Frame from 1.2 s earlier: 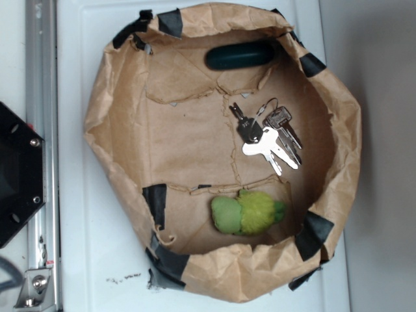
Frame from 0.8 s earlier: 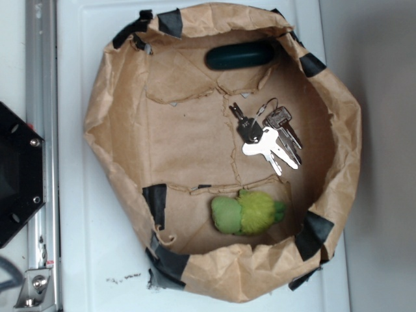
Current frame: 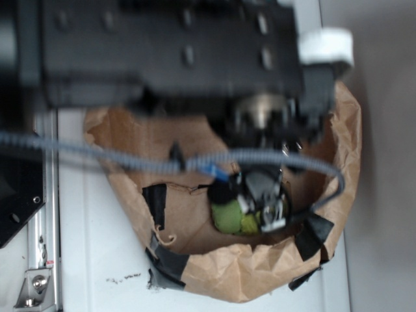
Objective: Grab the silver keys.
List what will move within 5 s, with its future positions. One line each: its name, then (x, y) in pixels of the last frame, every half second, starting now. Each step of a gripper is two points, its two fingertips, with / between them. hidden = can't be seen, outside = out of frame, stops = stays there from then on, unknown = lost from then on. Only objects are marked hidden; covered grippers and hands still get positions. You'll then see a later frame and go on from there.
bunch of silver keys: (268, 135) (268, 135) (268, 135) (268, 135) (268, 135) (268, 135) (268, 135) (268, 136) (266, 136) (240, 137) (224, 138)
black robot gripper: (229, 144)/(283, 140) (214, 131)/(265, 120) (215, 128)/(263, 111) (235, 132)/(280, 114) (248, 131)/(293, 114) (254, 135)/(296, 119) (258, 137)/(287, 127) (260, 136)/(275, 130) (258, 135)/(268, 131) (231, 136)/(242, 132) (218, 137)/(229, 133)

